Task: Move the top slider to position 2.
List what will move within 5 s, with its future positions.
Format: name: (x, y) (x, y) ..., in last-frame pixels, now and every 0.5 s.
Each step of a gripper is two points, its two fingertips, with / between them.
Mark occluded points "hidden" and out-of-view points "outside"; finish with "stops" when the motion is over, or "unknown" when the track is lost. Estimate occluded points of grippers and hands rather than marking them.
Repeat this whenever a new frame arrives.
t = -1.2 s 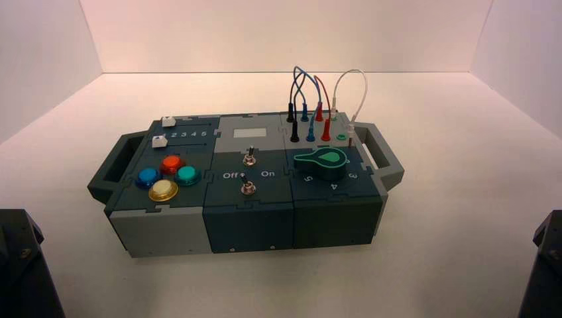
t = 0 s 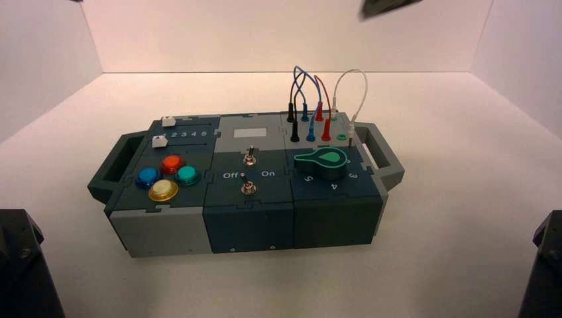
white slider knob: (169, 121) (169, 121) (169, 121) (169, 121) (169, 121) (169, 121) (172, 121) (176, 121) (179, 121) stops
robot's left gripper: outside (102, 37)/(102, 37) (116, 67)/(116, 67) (137, 86)/(137, 86) (149, 110)/(149, 110) (156, 115)/(156, 115) (163, 118)/(163, 118) (171, 118)/(171, 118) (175, 119)/(175, 119) (174, 117)/(174, 116) (178, 92)/(178, 92)
robot's right gripper: (378, 6)/(378, 6) (356, 19)/(356, 19) (359, 42)/(359, 42) (352, 45)/(352, 45) (352, 46)/(352, 46) (351, 44)/(351, 44) (351, 43)/(351, 43) (351, 43)/(351, 43) (352, 43)/(352, 43) (353, 36)/(353, 36) (353, 36)/(353, 36)

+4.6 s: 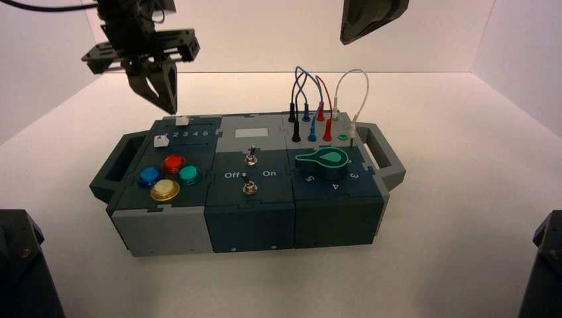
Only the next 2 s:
robot's left gripper: (174, 111)/(174, 111) (183, 92)/(183, 92) (195, 110)/(195, 110) (195, 117)/(195, 117) (193, 117)/(193, 117)

